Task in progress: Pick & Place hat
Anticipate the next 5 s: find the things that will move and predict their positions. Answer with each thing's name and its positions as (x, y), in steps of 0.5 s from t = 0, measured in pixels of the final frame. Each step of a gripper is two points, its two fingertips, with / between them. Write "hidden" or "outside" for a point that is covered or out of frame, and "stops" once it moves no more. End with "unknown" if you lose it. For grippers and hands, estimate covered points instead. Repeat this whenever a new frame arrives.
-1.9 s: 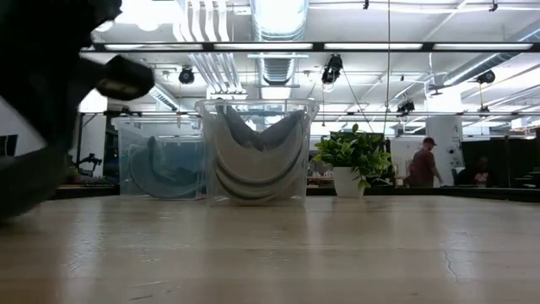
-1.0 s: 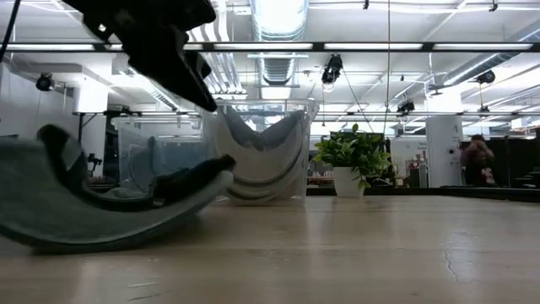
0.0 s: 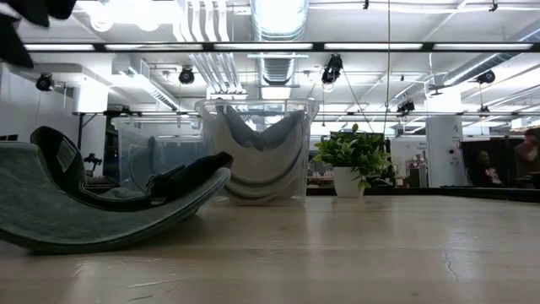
dark green cap: (97, 195) (97, 195) (92, 196) (120, 118) (135, 37) (160, 14) (167, 48) (170, 102) (169, 136) (167, 150) (167, 150)
robot's left gripper: (34, 52)/(48, 20) outside/(9, 110) (16, 166)/(32, 150) (21, 91)/(22, 90) (76, 15)/(77, 14) outside (130, 29)/(130, 29) (148, 77)/(148, 77) (150, 103)/(152, 103) (144, 95)/(155, 94) (149, 38)/(149, 38)

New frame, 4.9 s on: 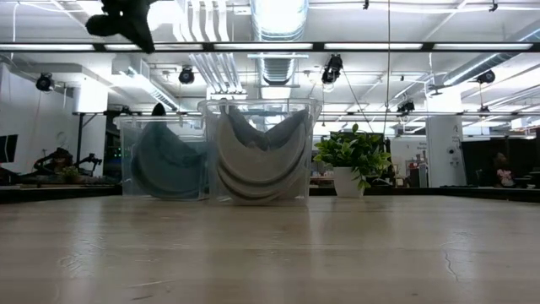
robot's left gripper: (147, 51)/(149, 49) outside outside (137, 7)/(137, 7) (115, 22)/(115, 22) (111, 41)/(111, 41) (109, 61)/(109, 61) (118, 85)/(118, 85) stops
robot's right gripper: outside outside outside outside (418, 8)/(418, 8) (434, 37)/(434, 37) (437, 81)/(437, 81) (417, 93)/(417, 93) stops

